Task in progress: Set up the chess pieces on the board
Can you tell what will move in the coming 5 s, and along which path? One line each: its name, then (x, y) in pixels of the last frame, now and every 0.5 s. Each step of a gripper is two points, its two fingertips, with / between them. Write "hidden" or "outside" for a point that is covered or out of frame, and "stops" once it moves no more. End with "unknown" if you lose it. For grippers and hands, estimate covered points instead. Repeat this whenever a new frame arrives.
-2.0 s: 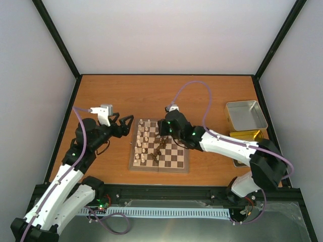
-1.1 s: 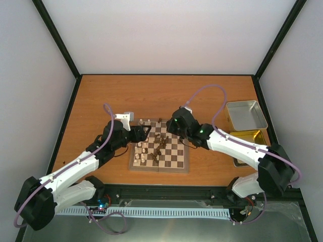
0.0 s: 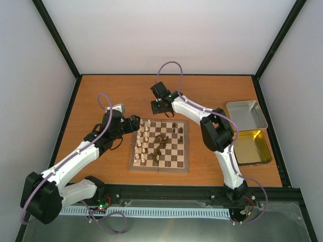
robot's left gripper: (125, 122)/(139, 118) (125, 124)/(139, 120) (125, 124)/(139, 120) (123, 124)/(138, 120) (121, 122)/(136, 118) (110, 116)/(126, 113) (102, 119)/(119, 118) (102, 123)/(120, 122) (102, 123)/(120, 122) (101, 123)/(118, 122) (99, 124)/(116, 123)
robot's right gripper: (153, 110)/(161, 108) (151, 111)/(156, 109) (152, 111)/(156, 109) (152, 111)/(155, 110) (154, 112)/(155, 111) (164, 109)/(166, 109) (173, 147)/(174, 146) (172, 161)/(174, 160) (172, 164)/(174, 163) (169, 159)/(177, 157) (153, 152)/(158, 150)

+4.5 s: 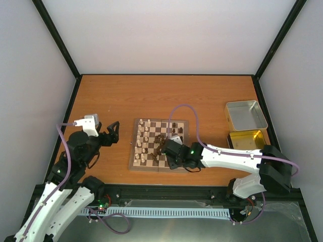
robot's right gripper: (170, 160)/(177, 157) (153, 152)/(159, 150) (147, 155)/(150, 154) (145, 153)/(148, 152) (146, 154)/(150, 152) (147, 153)/(151, 151) (146, 154)/(150, 151) (147, 152)/(149, 151) (151, 153)/(153, 152) (149, 148)/(153, 146) (145, 146)/(148, 145)

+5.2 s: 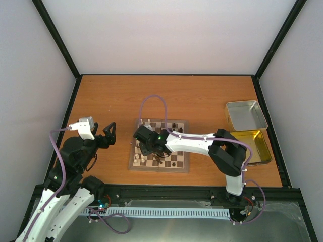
robot's right gripper: (145, 147)/(148, 146) (146, 147)/(148, 146) (147, 148)/(150, 147) (152, 152)/(156, 150) (145, 152)/(150, 150) (145, 153)/(150, 150) (147, 152)/(151, 150) (146, 152)/(149, 149) (149, 151)/(151, 150) (149, 150)/(153, 147) (144, 144)/(148, 142)

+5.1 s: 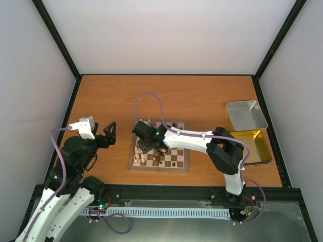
robot's right gripper: (144, 144)/(148, 142) (144, 146)/(148, 144) (147, 149)/(151, 146) (148, 149)/(153, 146) (145, 146)/(149, 144) (146, 145)/(149, 143) (150, 145)/(154, 144) (145, 143)/(150, 142) stops

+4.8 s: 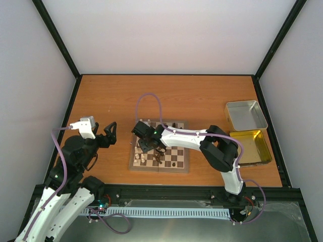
robot's left gripper: (98, 123)/(115, 123) (98, 123)/(115, 123) (98, 123)/(115, 123) (98, 123)/(116, 123) (98, 123)/(116, 123) (102, 124)/(119, 123) (139, 129)/(150, 128) (160, 126)/(167, 122) (164, 127)/(168, 123) (165, 128)/(167, 126) (165, 129)/(167, 127)
robot's right gripper: (144, 145)/(150, 142) (145, 145)/(150, 142) (151, 148)/(155, 146) (150, 148)/(155, 146) (152, 148)/(154, 147) (155, 142)/(157, 141) (167, 136)/(168, 136) (166, 132)/(168, 132) (164, 130)/(165, 129) (163, 129)/(165, 128) (163, 131)/(169, 129)

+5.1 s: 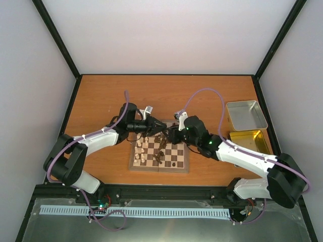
robot's left gripper: (166, 129)/(167, 127) (165, 122)/(166, 120) (163, 120)/(164, 116) (148, 121)/(153, 118) (144, 122)/(150, 119) (143, 121)/(149, 118) stops
robot's right gripper: (162, 130)/(170, 128) (168, 124)/(175, 126) (169, 121)/(174, 122) (169, 143)/(177, 141) (167, 155)/(174, 151) (167, 152)/(174, 145) (166, 142)/(172, 139) (167, 138)/(173, 136) (165, 138)/(170, 137) (170, 141)/(174, 140) (169, 143)/(173, 142)

